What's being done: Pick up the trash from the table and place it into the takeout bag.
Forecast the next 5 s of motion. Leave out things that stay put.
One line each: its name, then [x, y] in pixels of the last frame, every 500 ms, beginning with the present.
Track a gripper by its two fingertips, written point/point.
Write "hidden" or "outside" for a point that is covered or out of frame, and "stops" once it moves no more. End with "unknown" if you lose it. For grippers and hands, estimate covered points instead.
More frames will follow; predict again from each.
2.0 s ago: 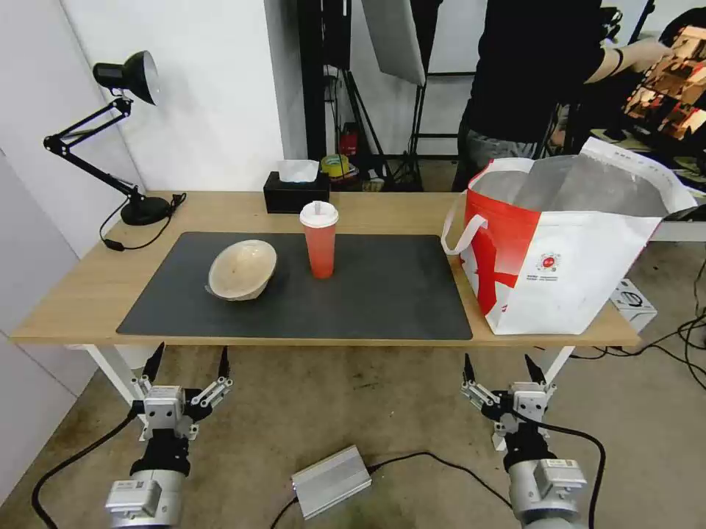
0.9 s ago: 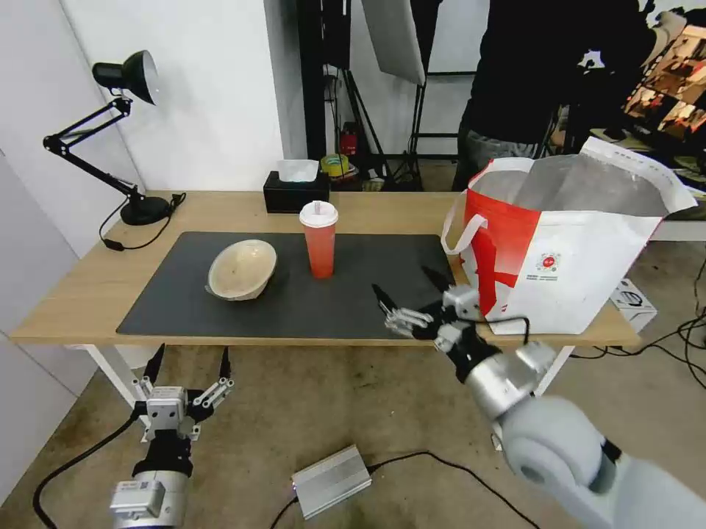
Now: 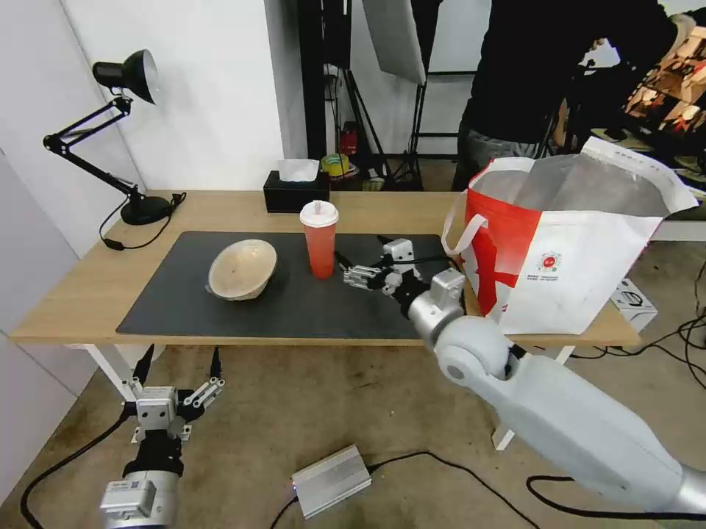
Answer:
robot's left gripper: [151, 349]/[218, 350] [145, 350]/[213, 349] [144, 350]/[212, 349] [141, 351]/[209, 350] [134, 352]/[203, 350] stops
robot's right gripper: [379, 238]/[336, 254] [354, 246]/[312, 262] [347, 249]/[307, 264] [350, 242]/[311, 255] [355, 243]/[317, 252] [359, 244]/[322, 251] [355, 244]/[319, 251] [351, 246]/[315, 253] [343, 247]/[307, 255] [331, 246]/[295, 255] [339, 243]/[303, 252]

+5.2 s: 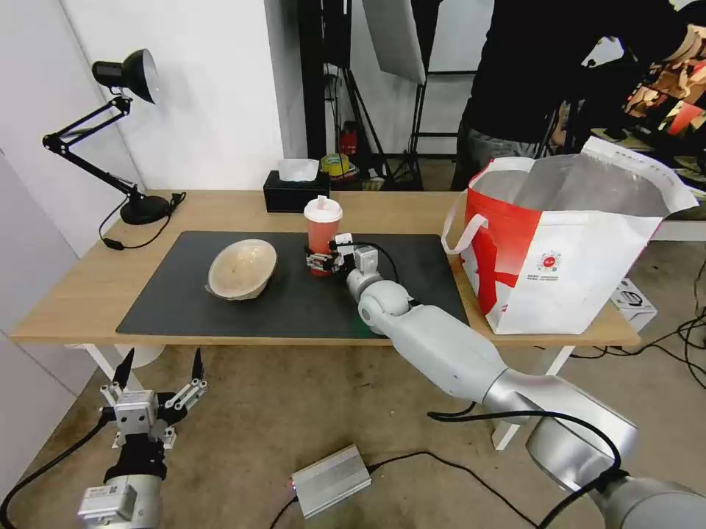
red cup with white lid: [323, 236] [324, 237] [325, 239] [326, 240] [327, 225] [334, 188] [343, 146] [351, 105] [389, 76] [428, 47] [465, 28]
robot's left gripper: [131, 354]/[200, 352] [133, 353]/[201, 350] [134, 354]/[202, 351] [135, 354]/[203, 352] [134, 353]/[203, 351] [137, 352]/[206, 351] [142, 351]/[210, 351] stops
robot's right gripper: [340, 240]/[305, 248] [327, 241]/[310, 246] [319, 249]/[317, 249] [321, 250]/[319, 250] [321, 236]/[319, 236] [322, 215]/[320, 215] [327, 179]/[325, 179] [338, 126]/[336, 127] [367, 78]/[365, 79] [414, 42]/[412, 43] [459, 41]/[456, 42]

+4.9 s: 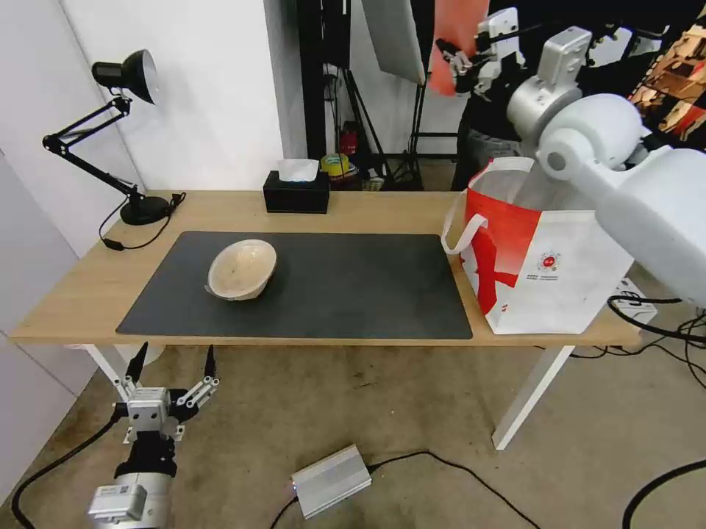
red cup with white lid: [459, 24] [489, 42] [520, 60] [527, 79] [534, 98] [542, 117] [550, 125] [558, 132] [555, 147] [553, 163] [557, 169]
robot's left gripper: [144, 347]/[213, 348] [149, 346]/[216, 347] [154, 347]/[221, 349] [160, 348]/[225, 350] [161, 349]/[226, 351] [164, 348]/[229, 350] [170, 348]/[234, 350] stops
robot's right gripper: [445, 40]/[442, 41] [483, 62]/[481, 64] [501, 84]/[498, 86] [519, 107]/[517, 109] [529, 117]/[527, 119] [526, 135]/[525, 137] [538, 150]/[537, 152] [546, 151]/[545, 153] [542, 163]/[541, 165] [537, 182]/[536, 184] [544, 189]/[543, 191]

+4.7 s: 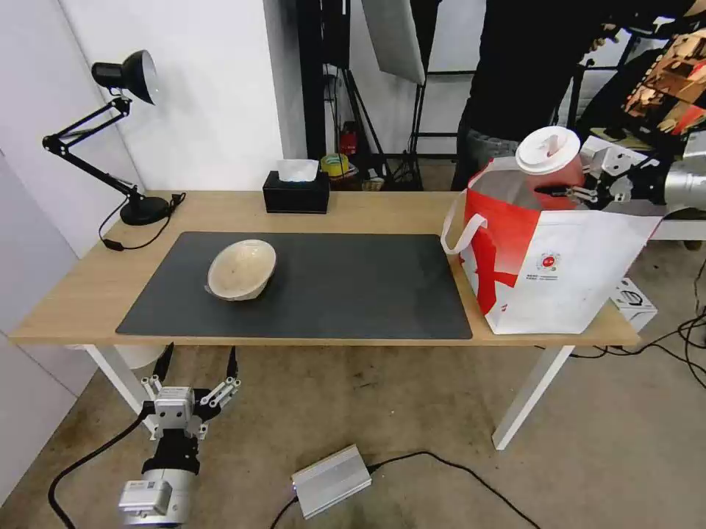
red cup with white lid: [552, 169] [561, 169] [567, 160] [563, 159] hidden hidden hidden hidden hidden hidden hidden
robot's right gripper: [540, 186]/[539, 189] [550, 185]/[549, 187] [556, 178]/[555, 181] [550, 171]/[545, 185] [554, 162]/[544, 195] [561, 154]/[551, 184] [547, 121]/[527, 149] [525, 110]/[496, 131] [541, 125]/[501, 144] [521, 169]/[474, 181] [539, 200]/[481, 213]

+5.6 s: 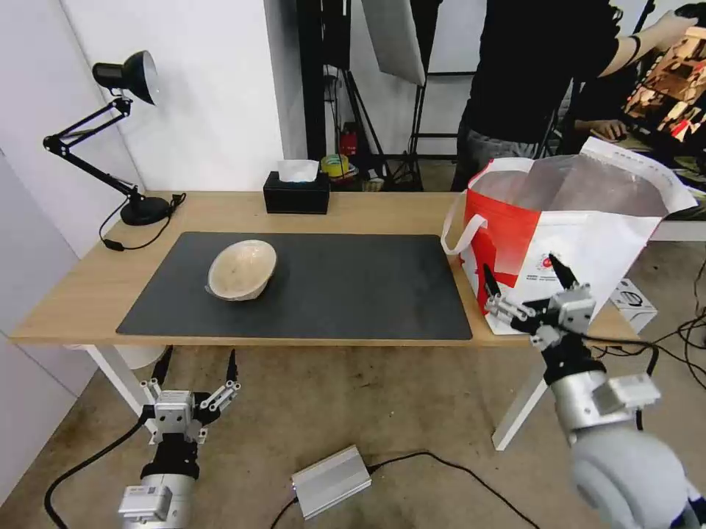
robot's right gripper: [551, 257]/[487, 266] [546, 282]/[481, 292] [540, 302]/[476, 310] [539, 314]/[475, 319] [526, 336]/[465, 338] [523, 346]/[464, 348] [539, 343]/[480, 345] [548, 349]/[489, 349] [544, 355]/[486, 356] [539, 353]/[482, 357] [536, 353]/[479, 357]

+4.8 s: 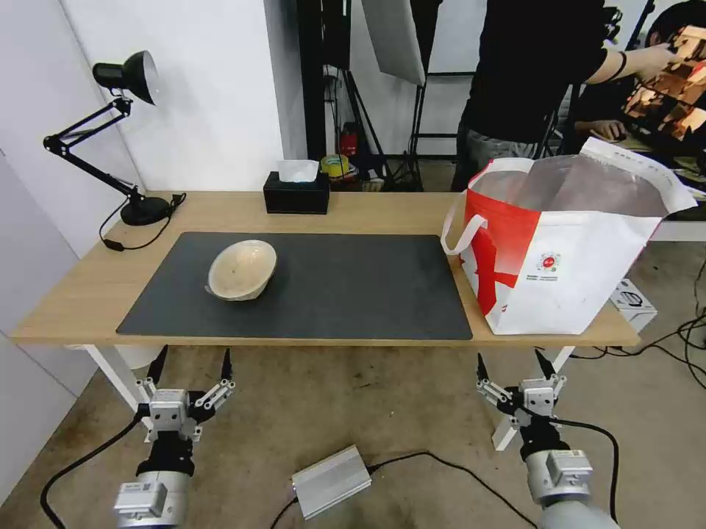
robot's left gripper: [164, 350]/[229, 352] [149, 337]/[218, 340] [136, 321]/[212, 329] [171, 304]/[239, 327] [192, 308]/[250, 336] [186, 302]/[241, 330] [190, 303]/[240, 331] [185, 298]/[234, 325] [187, 292]/[235, 320] [194, 281]/[240, 313] [200, 274]/[243, 308]

